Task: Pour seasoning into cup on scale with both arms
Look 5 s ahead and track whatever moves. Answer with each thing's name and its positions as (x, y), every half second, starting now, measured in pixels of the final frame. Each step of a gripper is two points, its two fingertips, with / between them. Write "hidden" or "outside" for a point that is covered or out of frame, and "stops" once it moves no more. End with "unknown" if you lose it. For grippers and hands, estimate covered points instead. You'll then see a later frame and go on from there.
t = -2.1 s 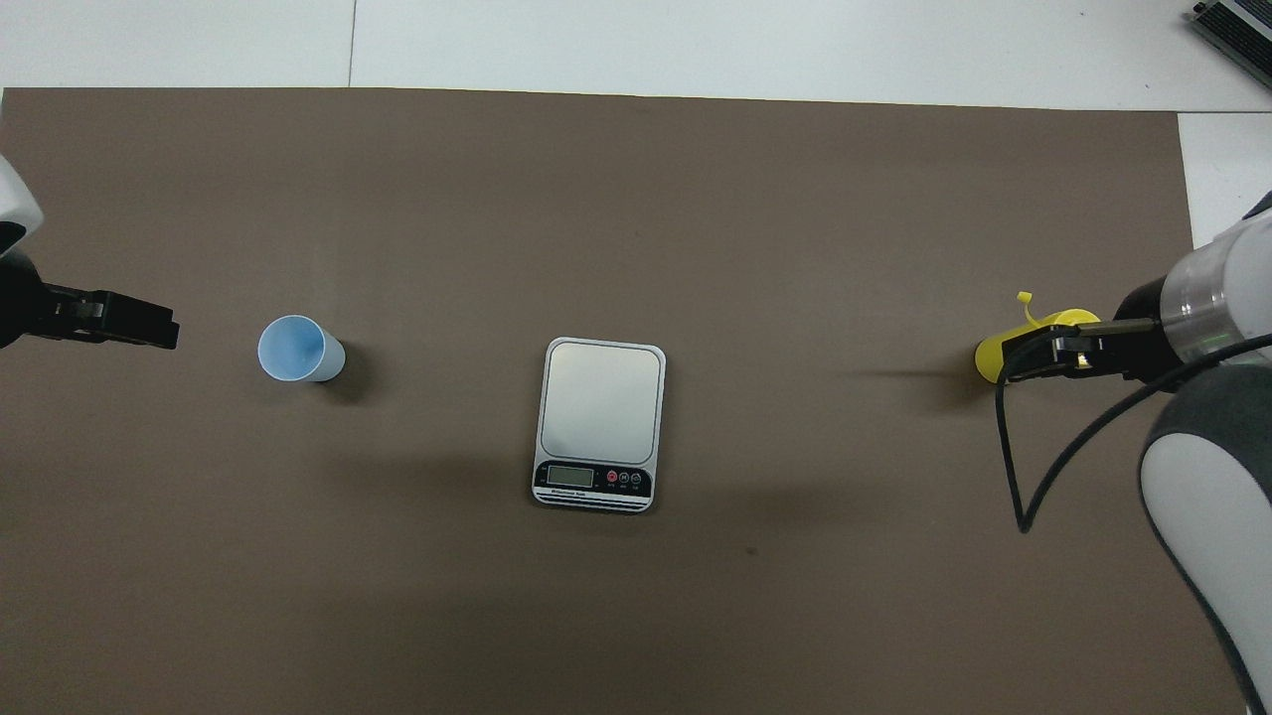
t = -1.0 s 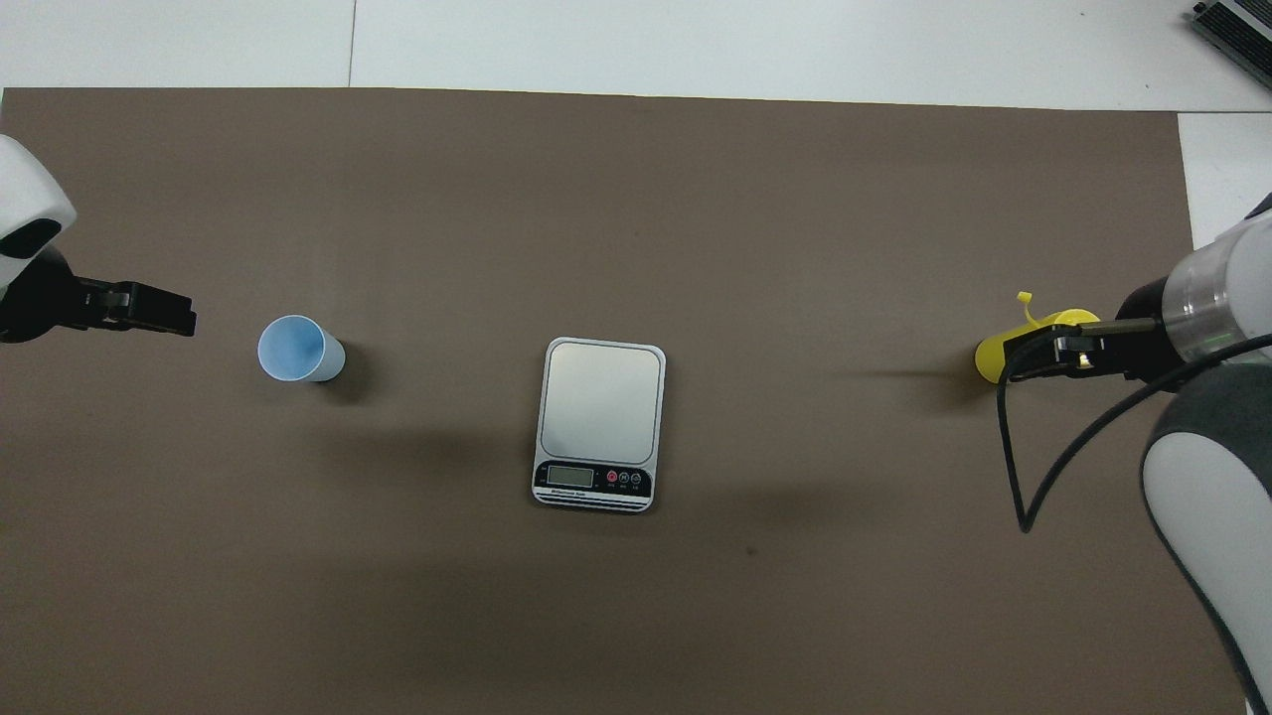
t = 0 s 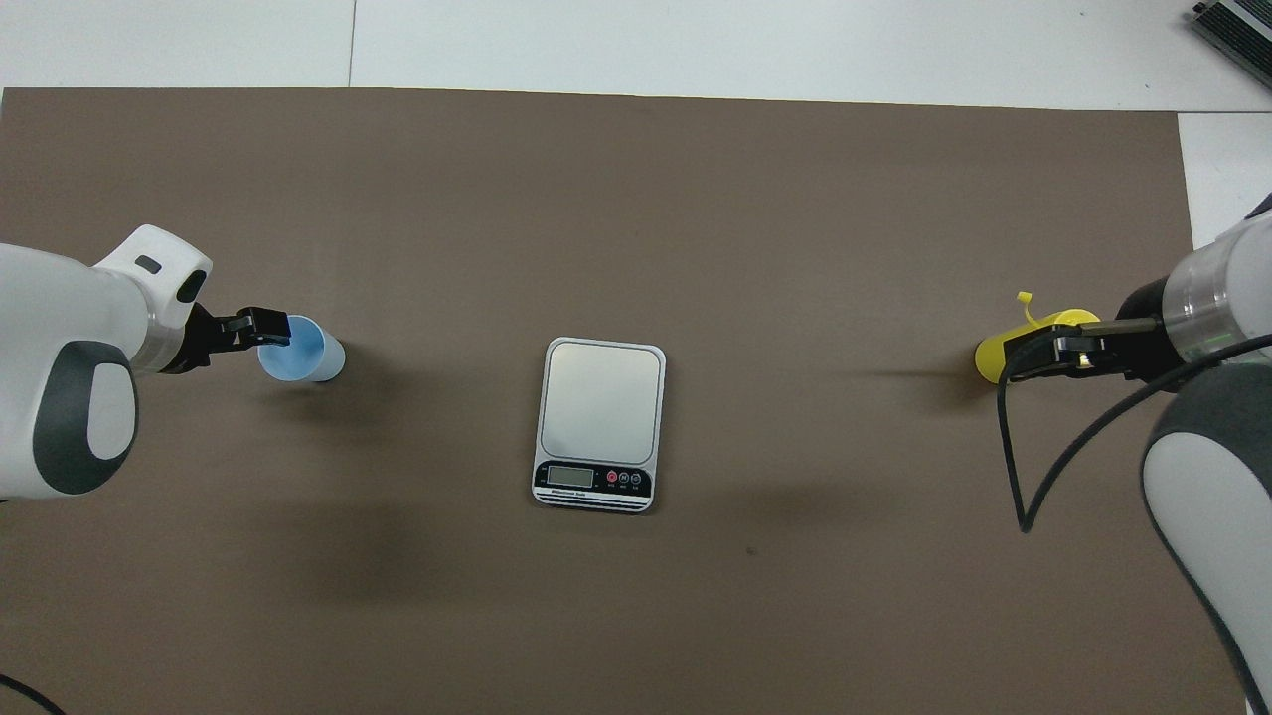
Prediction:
blue cup: (300, 350) (304, 350) (298, 350) (294, 302) (436, 303) (552, 349) (592, 381) stops
robot's left gripper: (277, 333)/(203, 353) (295, 345)/(227, 365) (279, 354)/(264, 359) (268, 310)/(265, 310) (420, 305)/(417, 306) (542, 356)/(539, 357) (565, 389)/(562, 389) (572, 384)/(557, 386) (546, 339)/(471, 349) (368, 309)/(277, 311) (218, 319)/(115, 306)
robot's right gripper: (1124, 366)/(1016, 369) (1124, 366)/(1016, 369) (1124, 366)/(1016, 369) (1124, 366)/(1016, 369) (1124, 366)/(1016, 369) (1124, 366)/(1016, 369) (1128, 366)/(1021, 368) (1145, 361)/(1037, 359) (1161, 356)/(1073, 302) (1185, 361)/(1133, 284) (1155, 354)/(1118, 281)

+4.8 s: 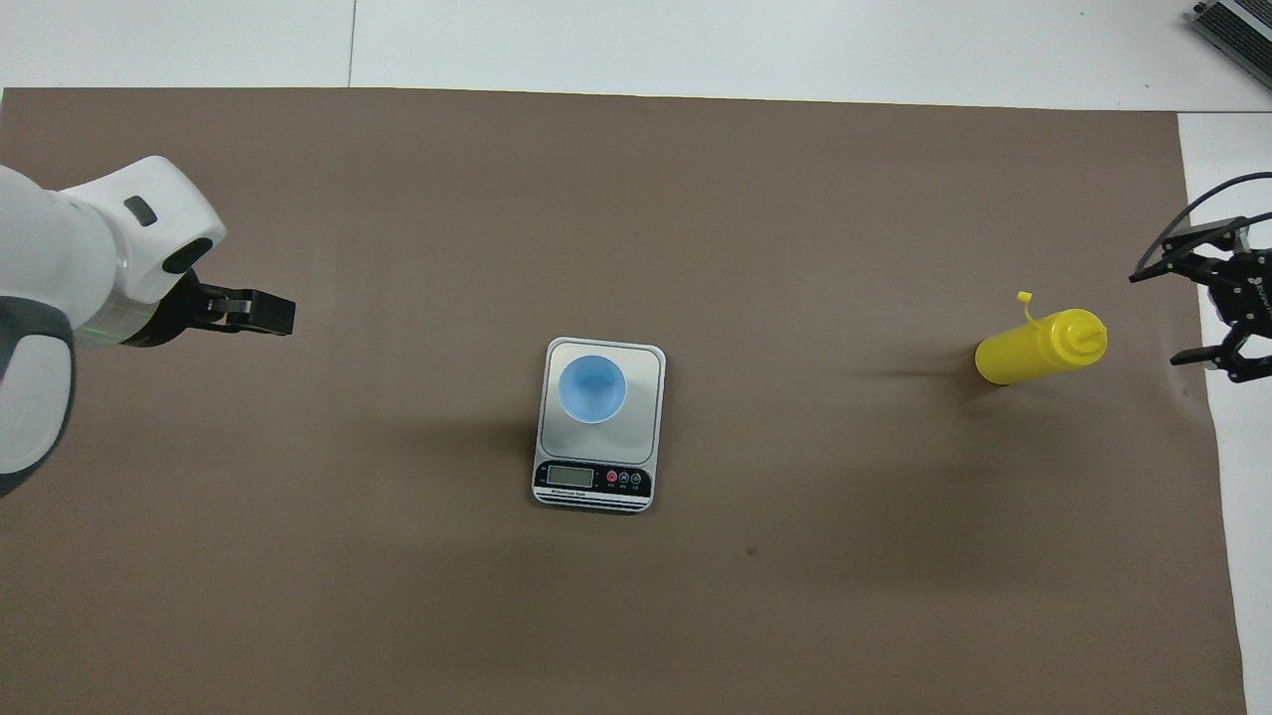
yellow squeeze bottle: (1039, 348) (1039, 348) (1039, 348) (1037, 353) (1018, 339) (947, 300) (811, 272) (726, 270) (700, 252) (684, 242) (668, 254)
robot's left gripper: (277, 319)/(178, 313) (181, 312)/(76, 303) (172, 315)/(67, 307) (170, 323)/(63, 315) stops
robot's right gripper: (1177, 354)/(1136, 279) (1127, 365)/(1092, 295) (1072, 386)/(1043, 318) (1050, 390)/(1024, 326) (1032, 374)/(1016, 326) (951, 323)/(946, 280) (833, 307)/(832, 260) (742, 297)/(733, 249) (698, 284)/(678, 241) (700, 259)/(674, 220) (673, 275)/(641, 246)

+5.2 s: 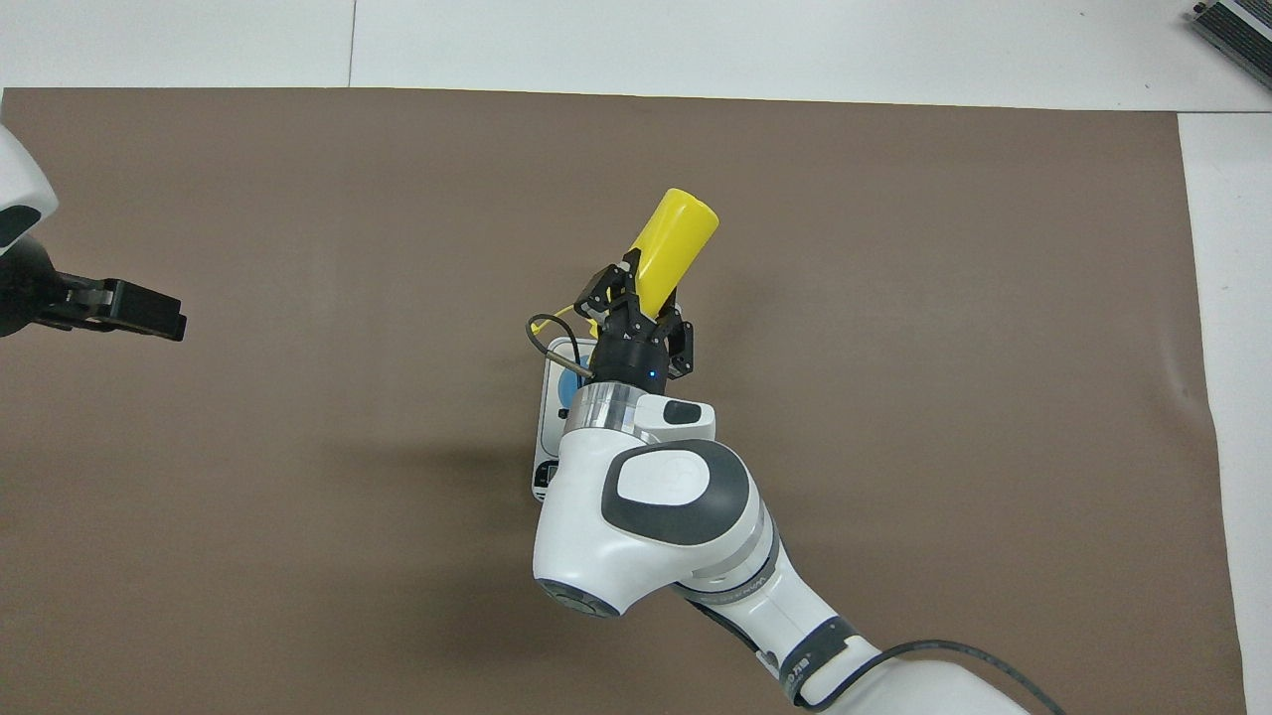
yellow squeeze bottle: (660, 266) (657, 269) (650, 272) (653, 276) (685, 285) (723, 287) (805, 309) (904, 339) (956, 345) (969, 349) (970, 350)
robot's right gripper: (666, 281)/(633, 255) (665, 283)/(629, 261) (659, 285)/(623, 263) (659, 299)/(633, 265) (681, 312)/(671, 268) (735, 307)/(738, 261) (820, 328)/(822, 284) (910, 366)/(906, 324) (952, 372)/(950, 322) (1032, 369)/(1017, 294) (1091, 354)/(1043, 292)

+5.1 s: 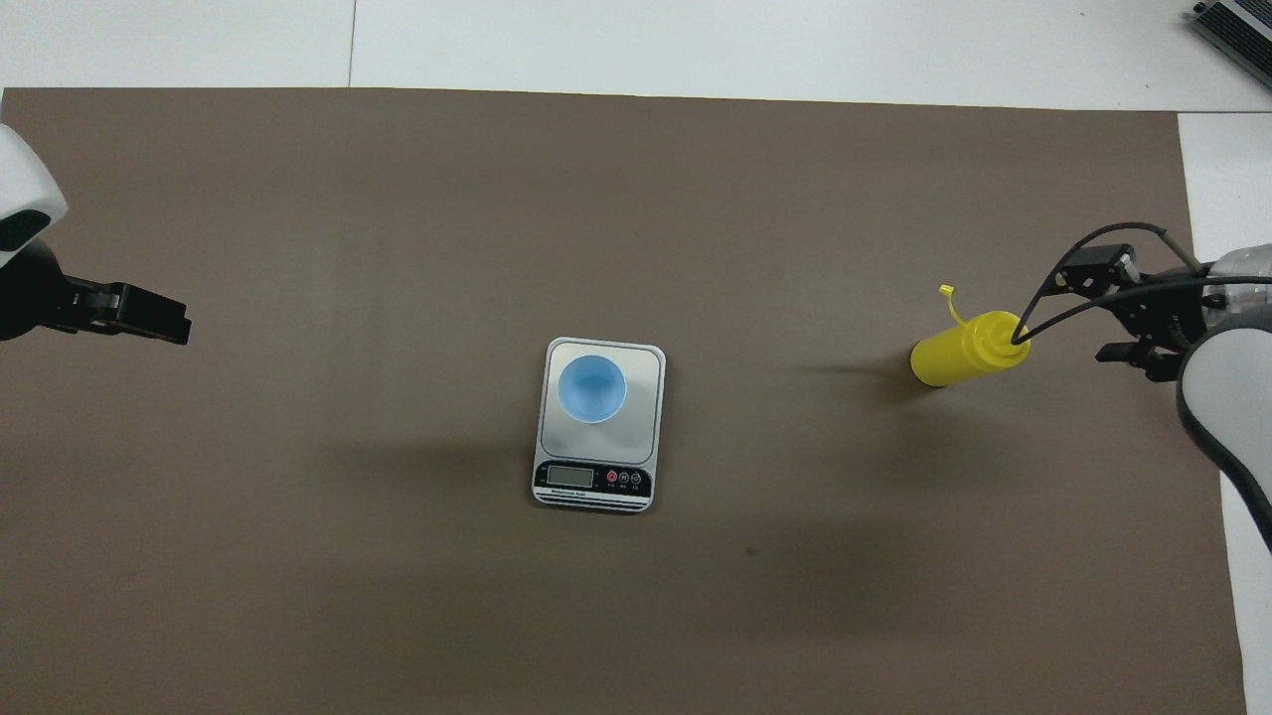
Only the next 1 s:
robot's right gripper: (1098, 349)/(1046, 290) (1079, 345)/(994, 314) (1092, 347)/(987, 327)

